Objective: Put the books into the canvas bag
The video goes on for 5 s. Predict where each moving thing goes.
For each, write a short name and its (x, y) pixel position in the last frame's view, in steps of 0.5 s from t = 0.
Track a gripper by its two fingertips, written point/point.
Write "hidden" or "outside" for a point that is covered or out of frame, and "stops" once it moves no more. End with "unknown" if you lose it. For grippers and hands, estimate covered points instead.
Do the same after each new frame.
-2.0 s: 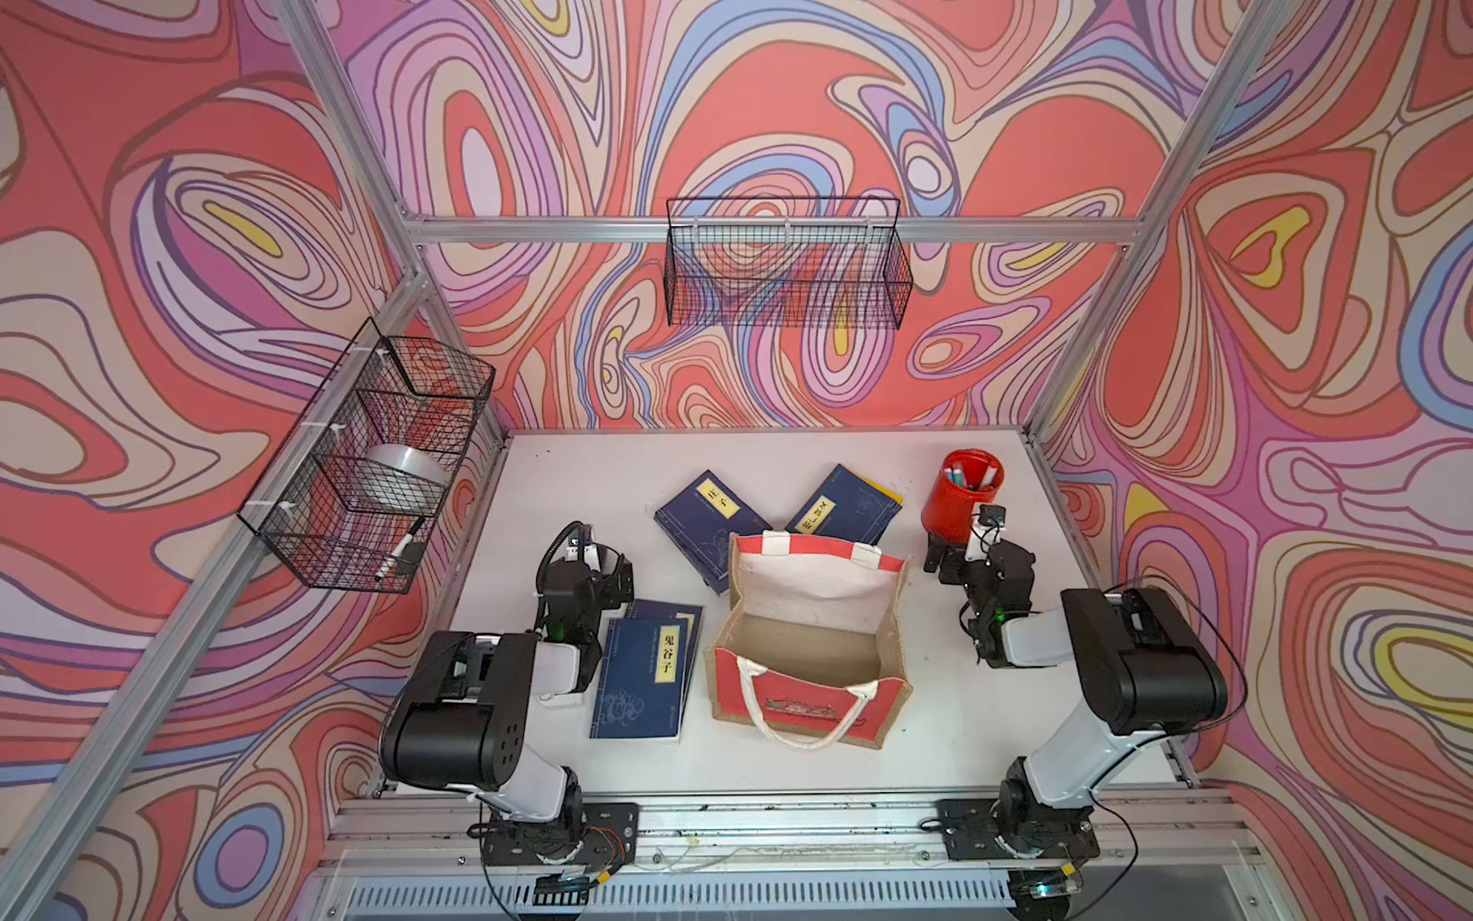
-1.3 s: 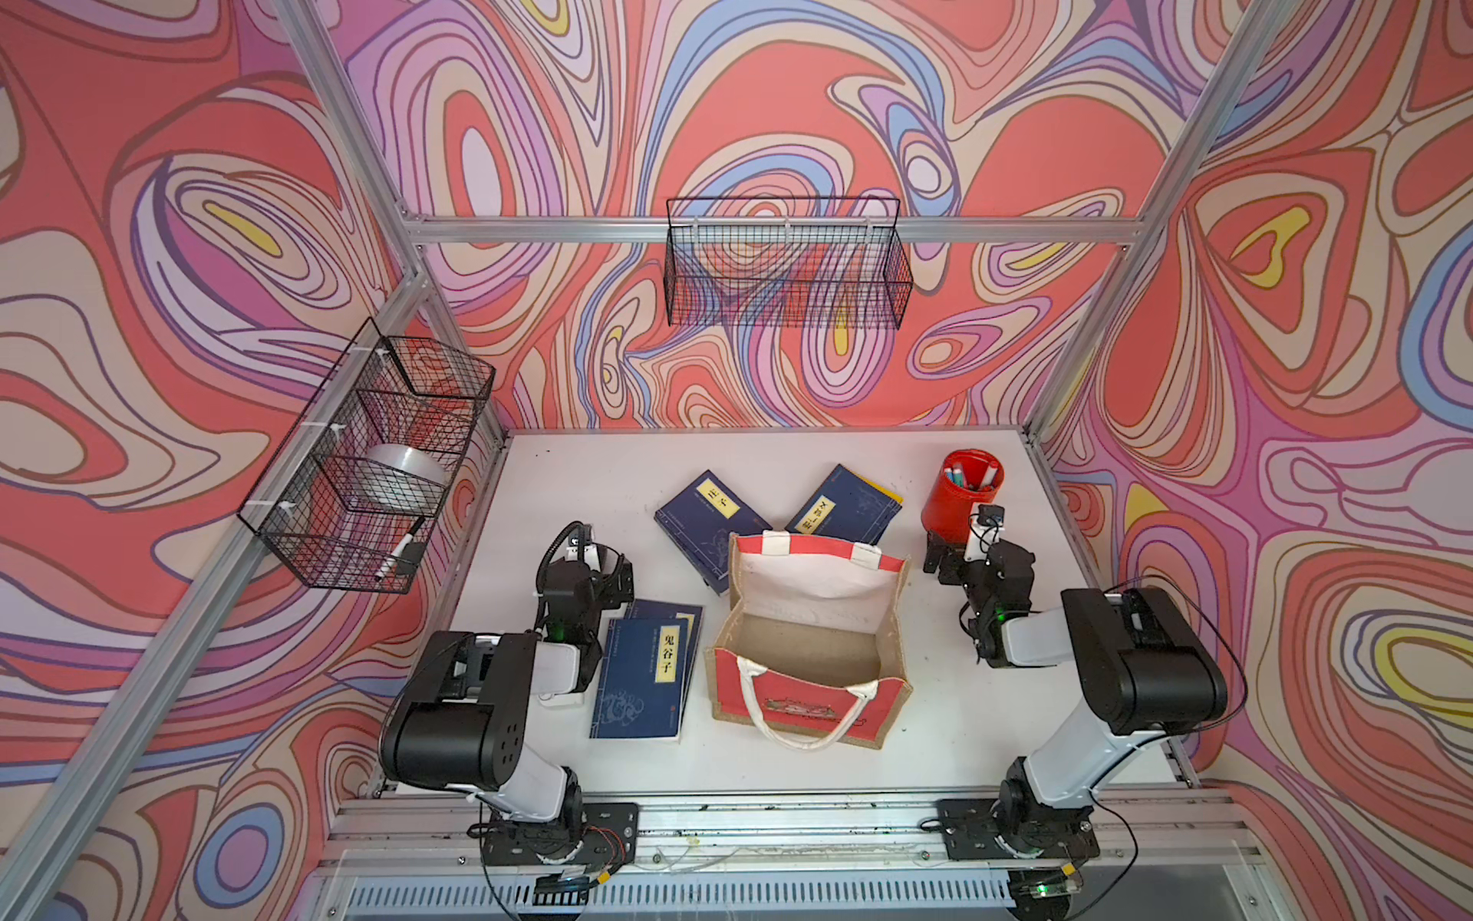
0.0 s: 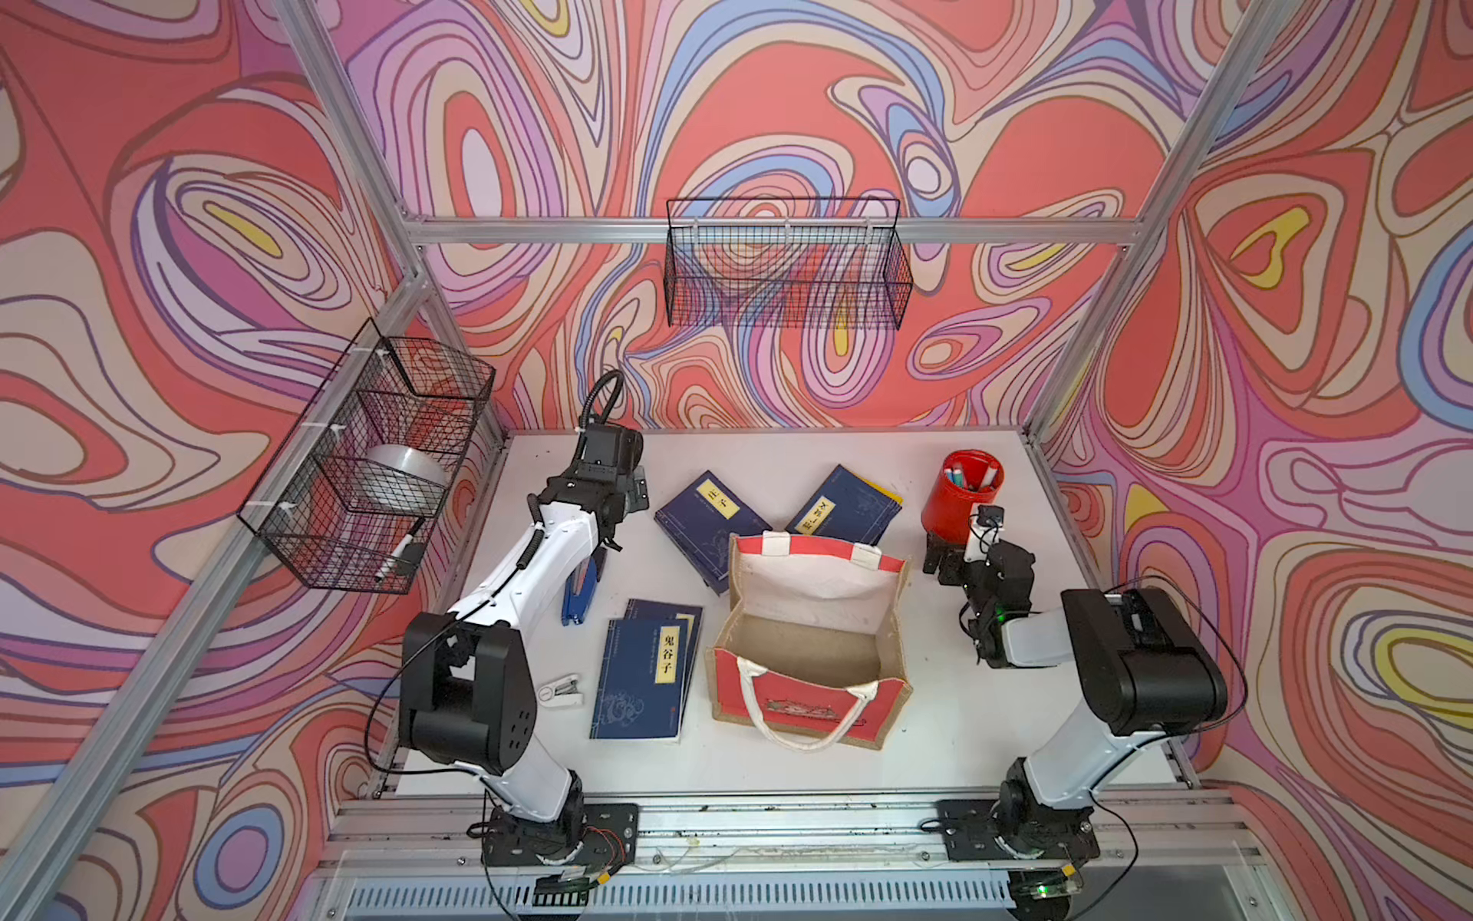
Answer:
red and beige canvas bag: (810, 640) (810, 640) (810, 640) (810, 640) (810, 640) (878, 640) (948, 642) stops
robot's left gripper: (567, 492)/(626, 484) (575, 594)/(636, 575) (592, 646)/(644, 614) (596, 650)/(639, 611) (577, 662)/(614, 615) (585, 658)/(621, 612) (592, 670)/(627, 624) stops
robot's right gripper: (929, 533)/(981, 536) (935, 505)/(990, 510) (906, 457)/(966, 451) (764, 495)/(808, 459) (609, 691)/(646, 637) (732, 632)/(781, 594) (689, 629)/(734, 592) (671, 691)/(709, 671) (669, 688)/(690, 678) (674, 683)/(683, 680) (674, 677)/(675, 676)

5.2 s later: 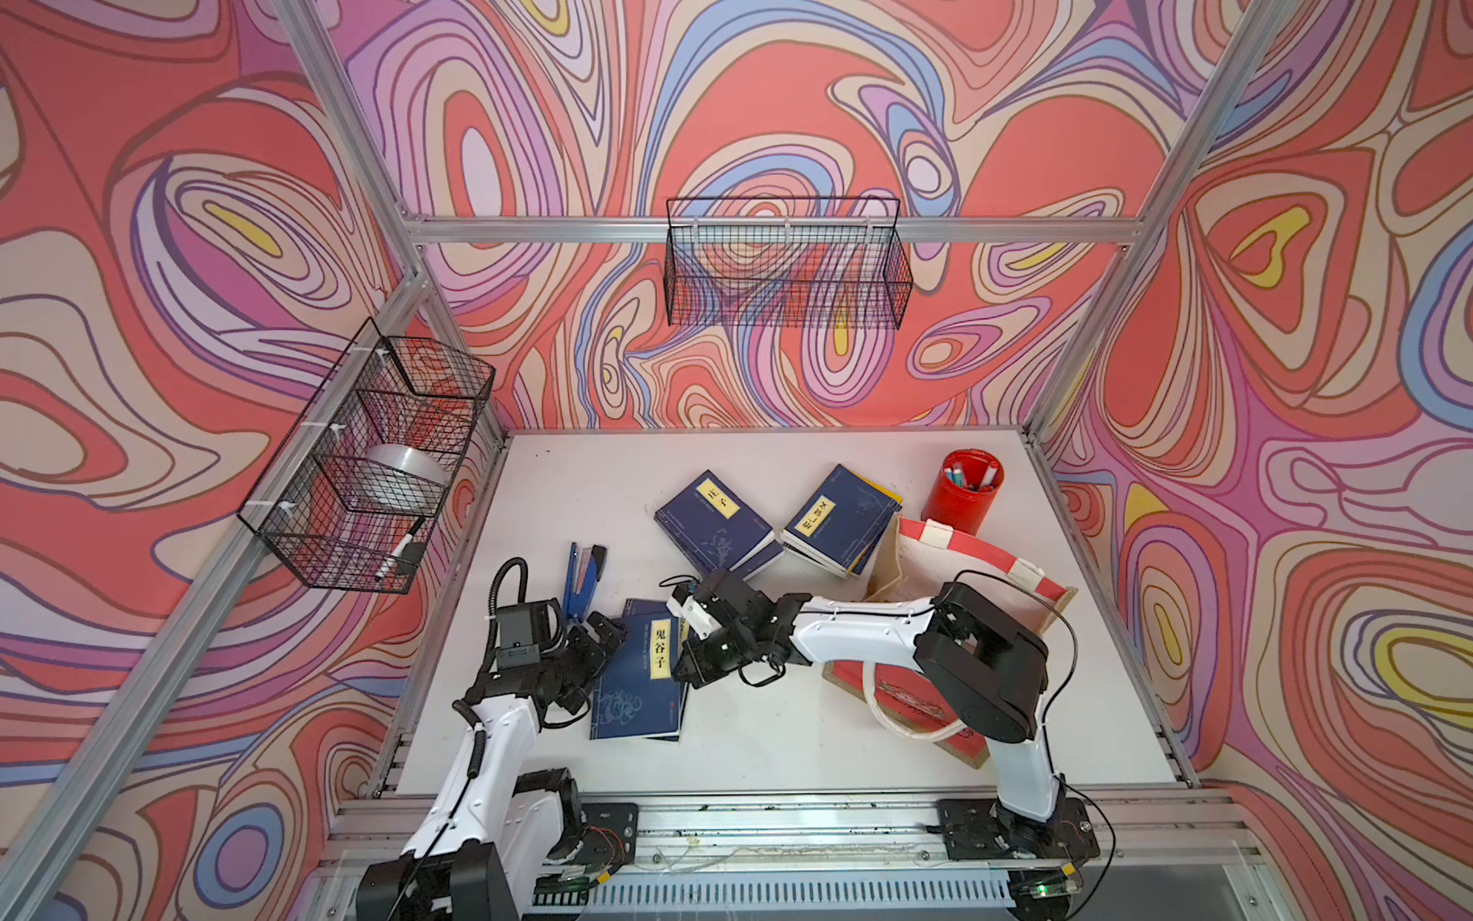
blue book with pale yellow label: (638, 675) (638, 669) (632, 663) (628, 659) (624, 634) (641, 565) (687, 517) (729, 536) (756, 546) (762, 548) (774, 569)
robot's left gripper: (596, 678)/(627, 631) (598, 679)/(627, 633) (603, 685)/(624, 651) (606, 675)/(619, 655) (607, 642)/(610, 637) (613, 548)/(616, 546) (697, 512)/(697, 514) (733, 544)/(733, 548) (734, 543)/(735, 546) (730, 540)/(734, 553) (716, 495)/(738, 546)
robot's right gripper: (673, 676)/(675, 675) (673, 656)/(675, 656) (665, 640)/(665, 640) (664, 640)/(665, 639) (660, 641)/(661, 641) (674, 545)/(703, 524) (755, 540)/(779, 516) (780, 560)/(786, 536) (780, 542)/(780, 539) (788, 534)/(789, 531) (801, 571)/(801, 567)

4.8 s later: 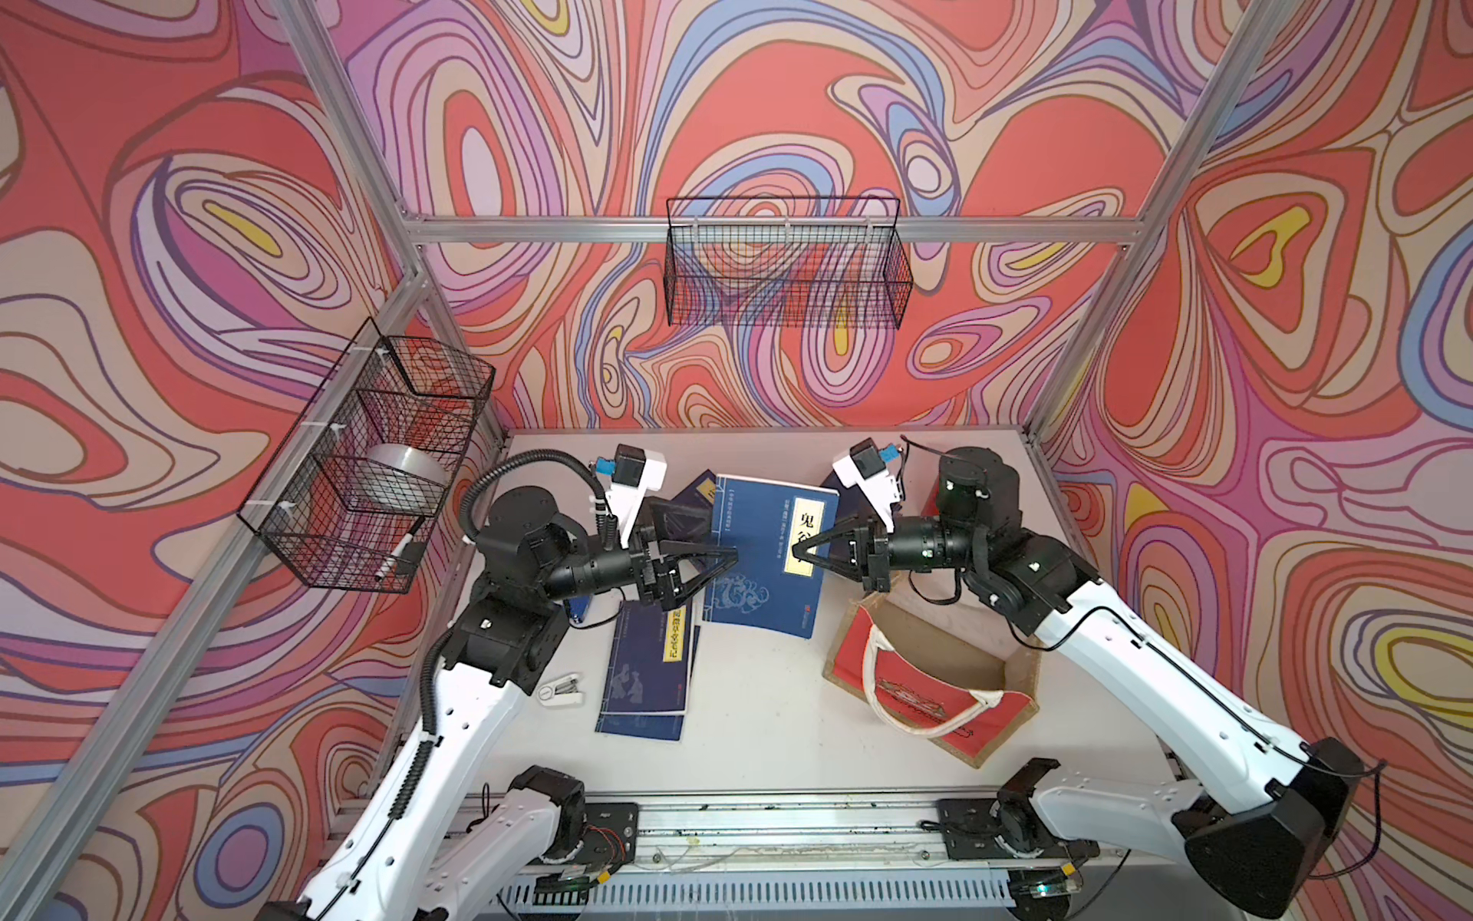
blue book with pale yellow label: (769, 555) (782, 589) (782, 598) (782, 605) (780, 594) (776, 557) (862, 536) (893, 555) (911, 574) (911, 592) (911, 607)
robot's left gripper: (719, 519)/(736, 556) (735, 502)/(756, 557) (758, 541)/(776, 595) (777, 543)/(786, 571) (780, 560)/(782, 566) (764, 532)/(768, 538) (882, 513)/(886, 518) (932, 526)/(938, 531) (923, 545)/(929, 549) (922, 568)/(929, 572) (914, 585)/(920, 588)
robot's right gripper: (794, 549)/(795, 546) (809, 580)/(809, 575) (812, 587)/(811, 582) (808, 594)/(807, 589) (805, 585)/(805, 579) (901, 493)/(962, 478) (1059, 522)/(1142, 551) (1044, 539)/(1118, 571) (993, 539)/(1054, 561) (992, 574)/(1054, 599) (991, 572)/(1054, 596)

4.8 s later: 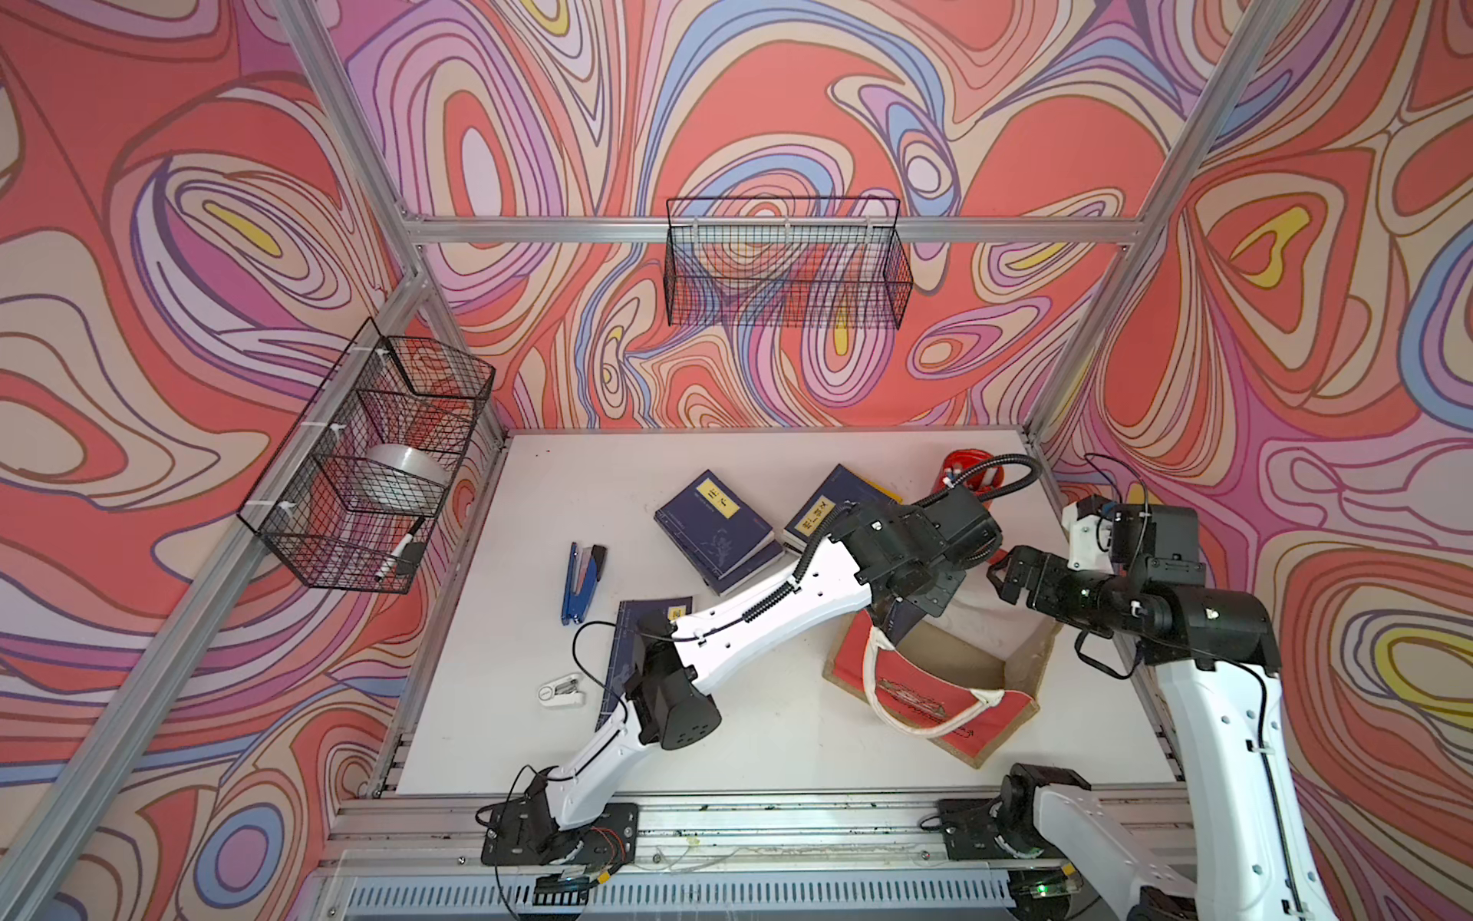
blue book with pale yellow label: (911, 603) (910, 614) (909, 624) (909, 631) (941, 665) stops
robot's left gripper: (920, 574)/(926, 578) (905, 596)/(912, 600) (894, 580)/(924, 598) (894, 565)/(929, 587) (932, 616)/(936, 619) (893, 545)/(914, 558) (688, 545)/(739, 546) (616, 627)/(667, 601) (606, 659)/(650, 623) stops
robot's right gripper: (991, 572)/(1054, 596) (991, 572)/(1054, 596) (991, 572)/(1053, 596) (989, 572)/(1051, 595) (990, 572)/(1053, 595) (982, 566)/(1041, 586) (875, 567)/(923, 558) (710, 614)/(760, 593) (671, 652)/(719, 637) (657, 665)/(702, 650) (654, 663)/(696, 648)

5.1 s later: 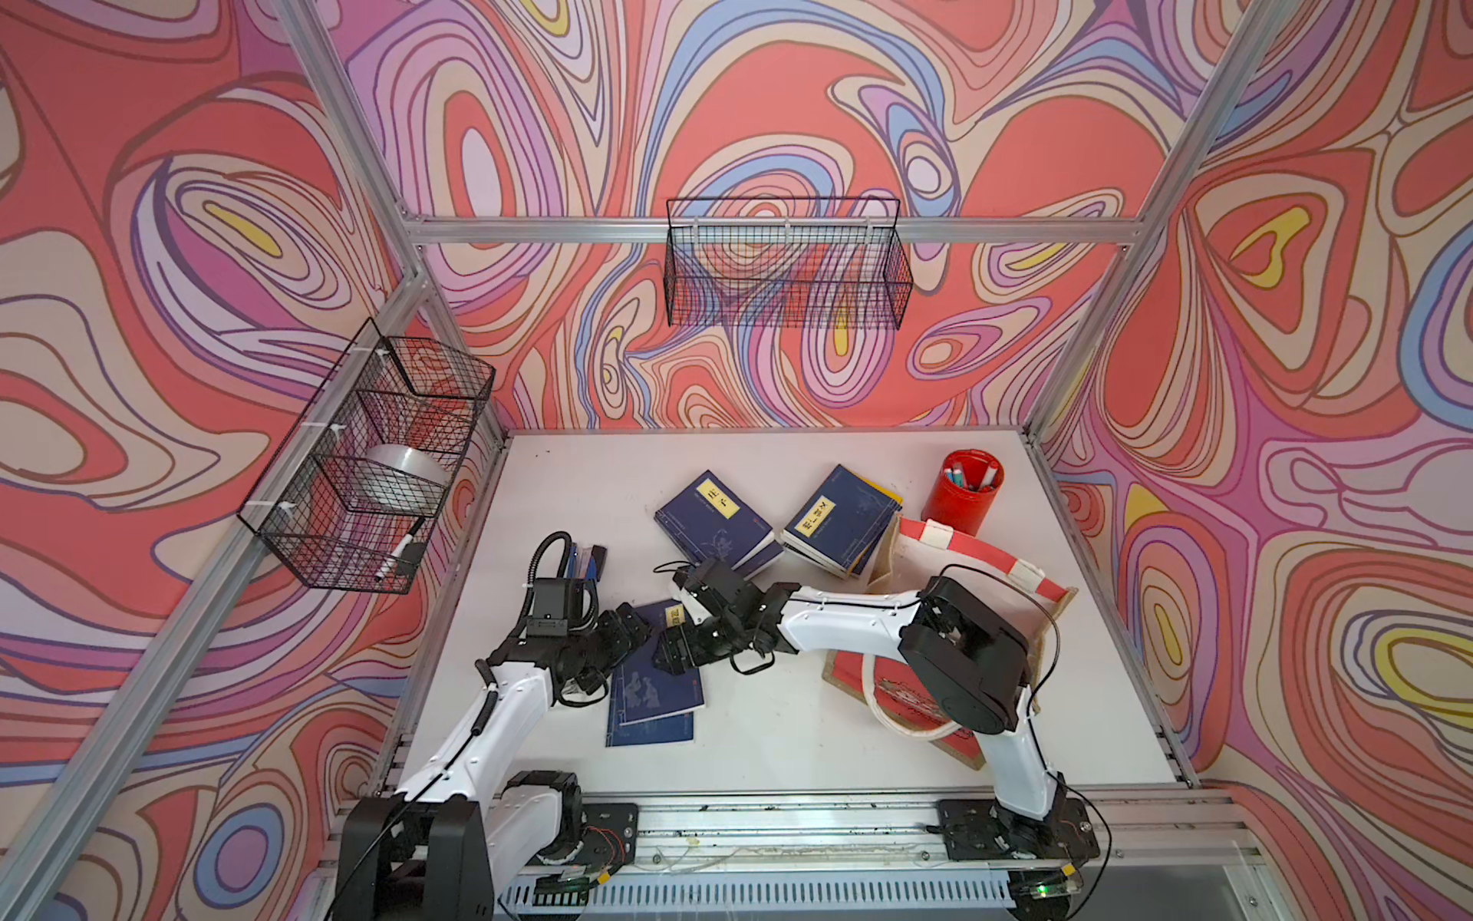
dark navy book with long yellow label: (656, 661) (651, 663) (647, 661) (658, 653) (670, 645) (674, 642) (674, 639) (671, 629) (686, 592) (709, 557) (707, 532)
robot's left gripper: (615, 663)/(651, 627) (617, 664)/(653, 627) (623, 664)/(657, 627) (617, 661)/(654, 625) (626, 669)/(662, 633) (638, 661)/(666, 630) (647, 655)/(661, 641) (651, 637)/(654, 634) (654, 562)/(657, 561) (681, 556)/(684, 557) (681, 538)/(684, 539)
robot's right gripper: (653, 662)/(695, 648) (659, 662)/(687, 652) (675, 656)/(679, 655) (695, 652)/(698, 650) (708, 642)/(710, 641) (704, 640)/(707, 639) (703, 639)/(706, 639) (697, 639)/(706, 636) (718, 580)/(752, 570) (779, 532)/(809, 513) (807, 541)/(814, 527)

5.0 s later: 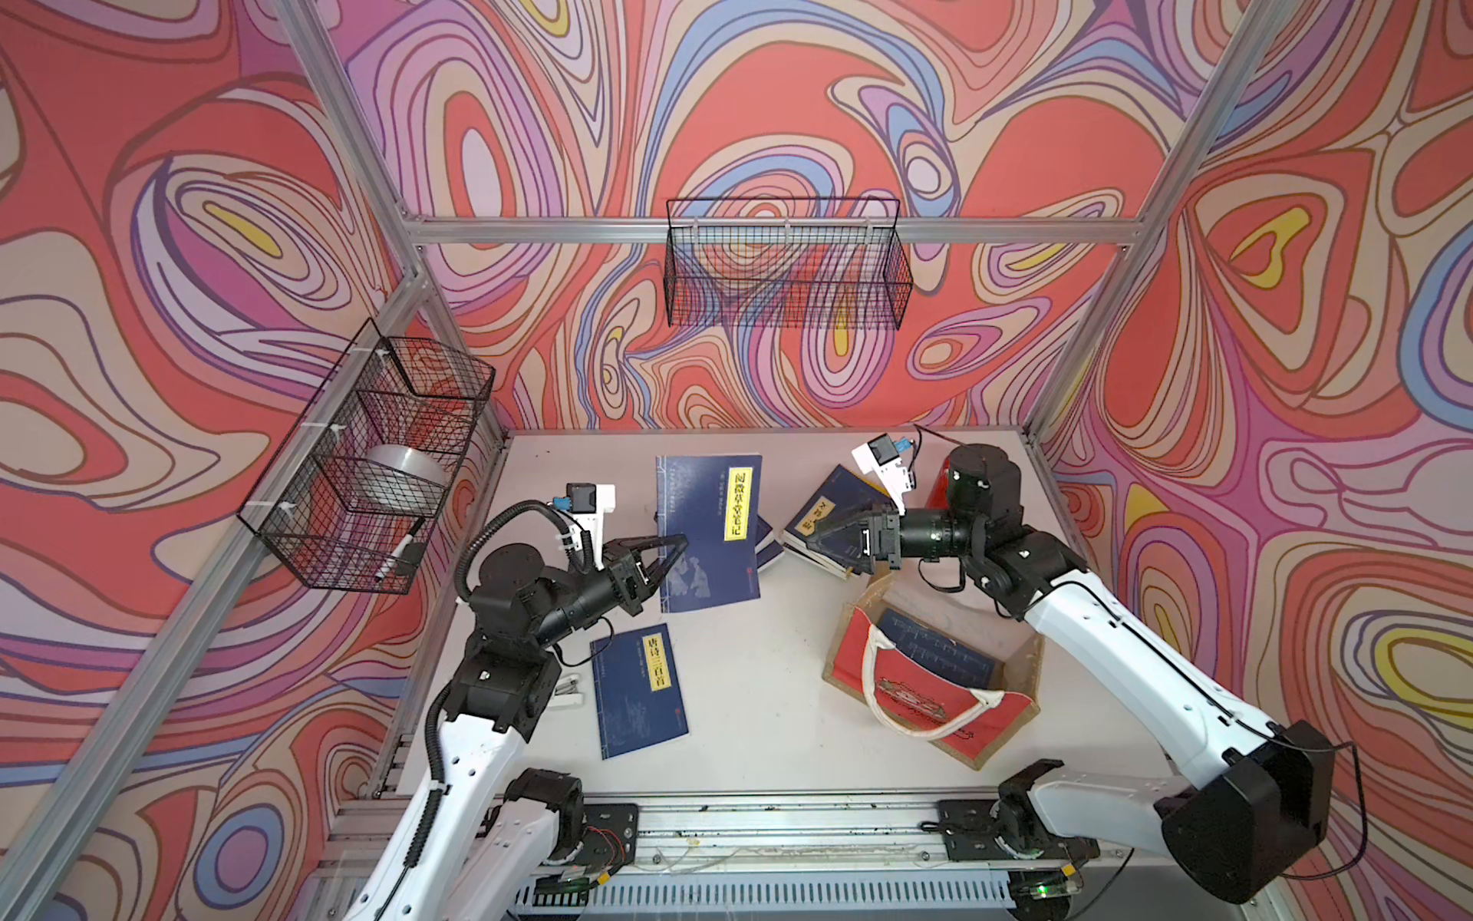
dark navy book with long yellow label: (707, 532) (693, 499) (691, 493) (709, 533) (730, 576) (740, 587) (760, 551) (891, 552) (968, 592) (947, 606) (944, 610)
robot's left gripper: (681, 538)/(684, 539) (669, 512)/(670, 513) (667, 510)/(667, 511) (682, 491)/(696, 519) (695, 530)/(707, 552) (703, 557)/(705, 561) (704, 503)/(706, 505) (847, 494)/(848, 496) (954, 560)/(959, 561) (938, 567)/(944, 568) (955, 584)/(961, 585)
robot's right gripper: (807, 541)/(814, 527) (761, 528)/(766, 520) (734, 526)/(734, 525) (757, 565)/(756, 563) (782, 608)/(781, 606) (793, 611)/(793, 609) (879, 502)/(913, 496) (1004, 501)/(1071, 522) (1045, 514)/(1122, 540) (1050, 517)/(1129, 543) (1038, 513)/(1113, 538)

